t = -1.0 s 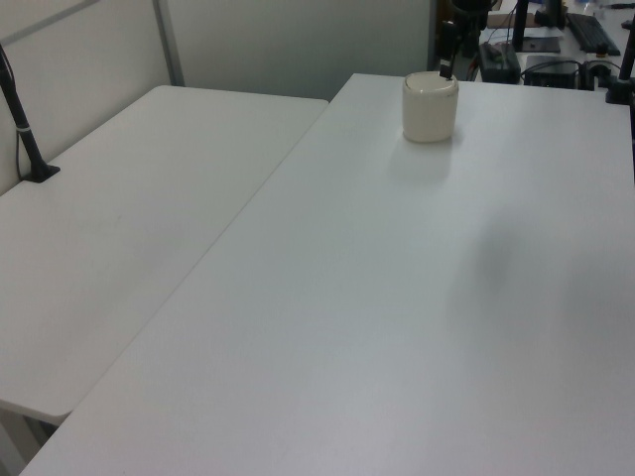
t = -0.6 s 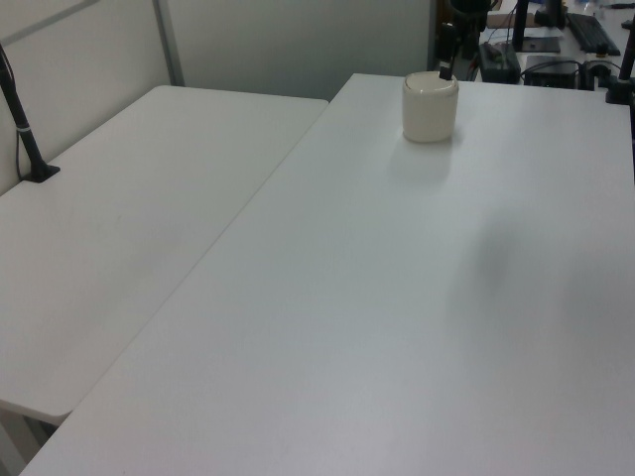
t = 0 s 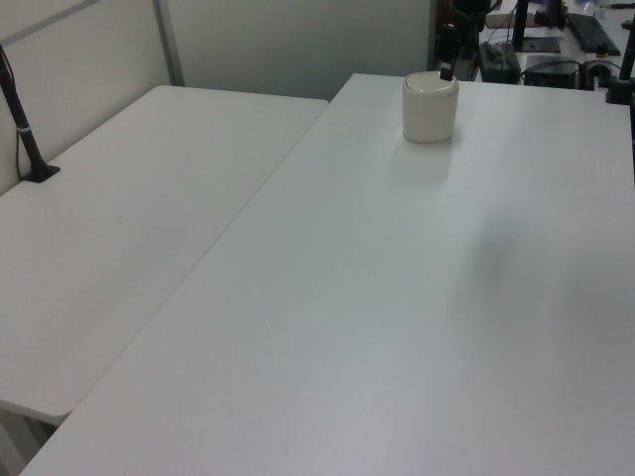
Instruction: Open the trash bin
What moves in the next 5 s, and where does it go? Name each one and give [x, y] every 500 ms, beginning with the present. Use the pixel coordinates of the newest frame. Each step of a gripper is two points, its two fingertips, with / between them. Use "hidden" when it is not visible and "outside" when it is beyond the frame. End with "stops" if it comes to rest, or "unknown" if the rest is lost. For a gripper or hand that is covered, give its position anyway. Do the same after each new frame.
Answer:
gripper: [465, 60]/[446, 79] [466, 59]/[455, 74] [447, 41]/[446, 41] [442, 39]/[442, 39] [445, 57]/[444, 57] [449, 70]/[448, 70] [450, 77]/[449, 77] [444, 50]/[444, 50] [430, 31]/[430, 31] [436, 44]/[436, 44] [451, 72]/[451, 72]

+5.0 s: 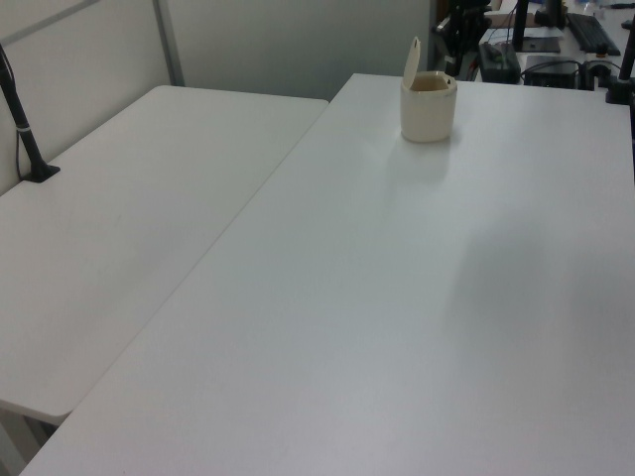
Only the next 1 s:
gripper: [451, 74]/[451, 74] [454, 76]/[448, 83] [463, 62]/[447, 78]

